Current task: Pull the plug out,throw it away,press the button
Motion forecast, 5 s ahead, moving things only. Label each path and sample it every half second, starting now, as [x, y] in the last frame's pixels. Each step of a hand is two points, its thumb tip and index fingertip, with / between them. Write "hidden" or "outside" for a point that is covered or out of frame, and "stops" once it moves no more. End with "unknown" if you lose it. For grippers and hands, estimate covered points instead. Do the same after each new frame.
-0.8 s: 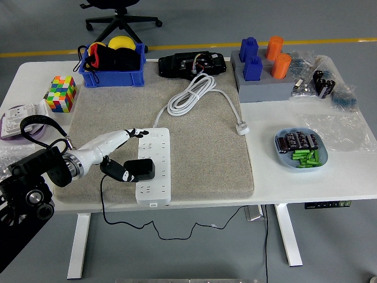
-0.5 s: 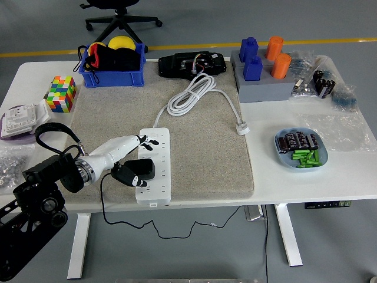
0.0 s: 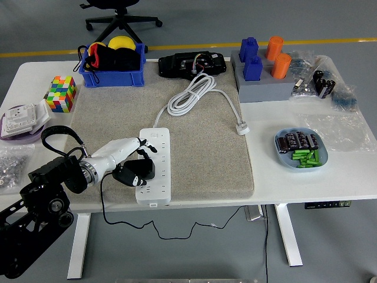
black power adapter plug: [140, 169] [141, 167] [144, 162] [129, 148] [116, 141] [110, 147] [106, 150] stops
white and black robot hand: [145, 183]/[156, 152] [145, 178]/[153, 154] [149, 172]/[155, 149] [136, 157]/[139, 134] [123, 150]/[124, 127] [124, 147]/[125, 113] [138, 144]/[142, 115] [147, 144]/[156, 130] [150, 140]/[160, 133] [145, 141]/[155, 133] [145, 142]/[155, 133]
human hand with watch and ring on the right: outside outside outside [131, 12]/[136, 17] [141, 76]/[144, 82] [150, 120]/[146, 129] [152, 120]/[144, 129] [152, 120]/[145, 127] [153, 118]/[147, 124] [150, 114]/[158, 126] [149, 114]/[161, 127]
human hand on the left: outside outside outside [124, 7]/[127, 5] [75, 14]/[77, 15] [55, 19]/[55, 22] [59, 22]/[59, 25] [58, 27]/[59, 31] [61, 27]/[61, 31] stops

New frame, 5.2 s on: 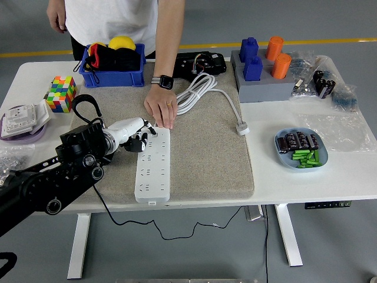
white and black robot hand: [145, 142]/[156, 134] [145, 123]/[156, 113] [123, 103]/[125, 85] [81, 94]/[72, 67] [68, 93]/[57, 67] [67, 91]/[55, 66] [67, 89]/[55, 62] [70, 91]/[57, 65] stops
human hand with watch and ring on the right: [150, 114]/[161, 127] [150, 114]/[161, 127] [150, 108]/[159, 124] [13, 9]/[9, 15] outside outside outside outside outside outside outside
human hand on the left: [62, 29]/[62, 33] [63, 28]/[64, 32] [57, 28]/[58, 31] [3, 6]/[1, 8] outside outside outside outside outside outside outside

